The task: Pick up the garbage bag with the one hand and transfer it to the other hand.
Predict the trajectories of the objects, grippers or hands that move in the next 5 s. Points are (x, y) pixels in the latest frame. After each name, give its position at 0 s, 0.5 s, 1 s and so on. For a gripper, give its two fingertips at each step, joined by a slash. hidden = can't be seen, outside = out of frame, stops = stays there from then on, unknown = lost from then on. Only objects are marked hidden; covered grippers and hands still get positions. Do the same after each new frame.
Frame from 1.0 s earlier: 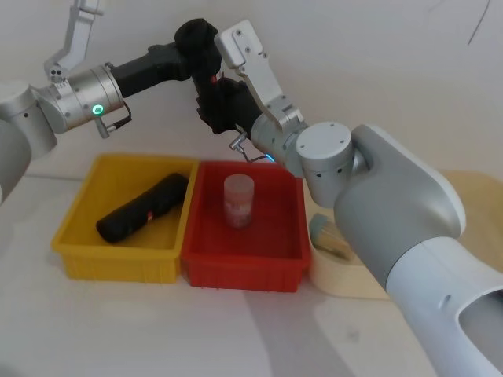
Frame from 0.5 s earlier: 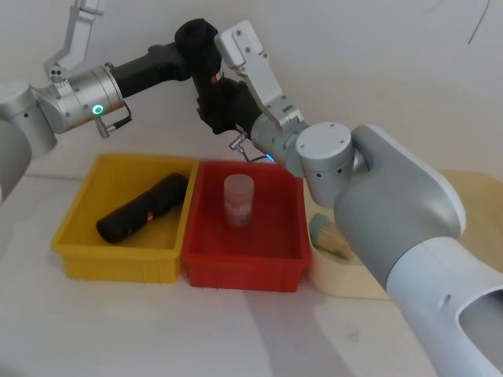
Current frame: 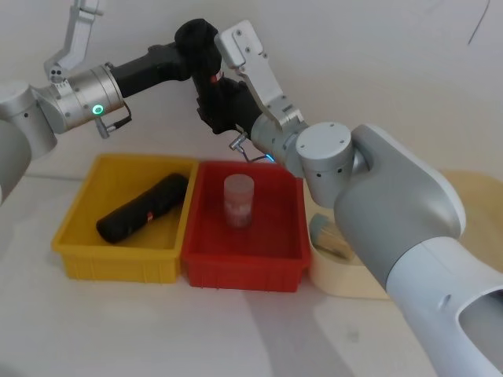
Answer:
black garbage bag roll: (207, 74) (207, 73) (207, 73) (207, 71) (207, 70) (207, 70) (207, 74) (233, 66) (306, 64) (394, 66) (435, 93)
robot's right gripper: (201, 102)/(223, 88) (201, 102)/(223, 88) (201, 102)/(223, 88) (201, 102)/(223, 88) (201, 102)/(223, 88) (201, 102)/(223, 88) (201, 102)/(223, 88) (227, 93)/(250, 80) (297, 90)/(322, 79) (379, 92)/(406, 82) (417, 101)/(457, 88)

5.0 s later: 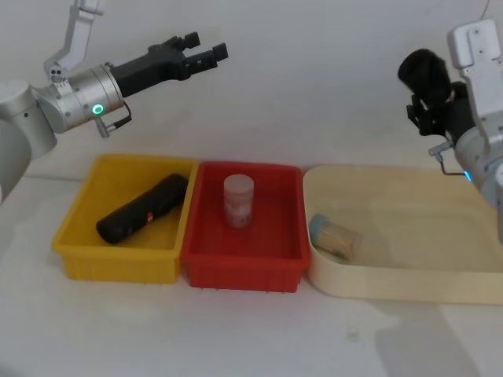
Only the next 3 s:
black garbage bag roll: (435, 93) (451, 97) (437, 108) (422, 119) (407, 131) (393, 139) (384, 132)
robot's right gripper: (417, 101)/(457, 88) (423, 107)/(479, 89) (424, 107)/(481, 89) (401, 117)/(456, 99) (377, 144)/(429, 127) (368, 155)/(417, 130) (363, 146)/(406, 110)

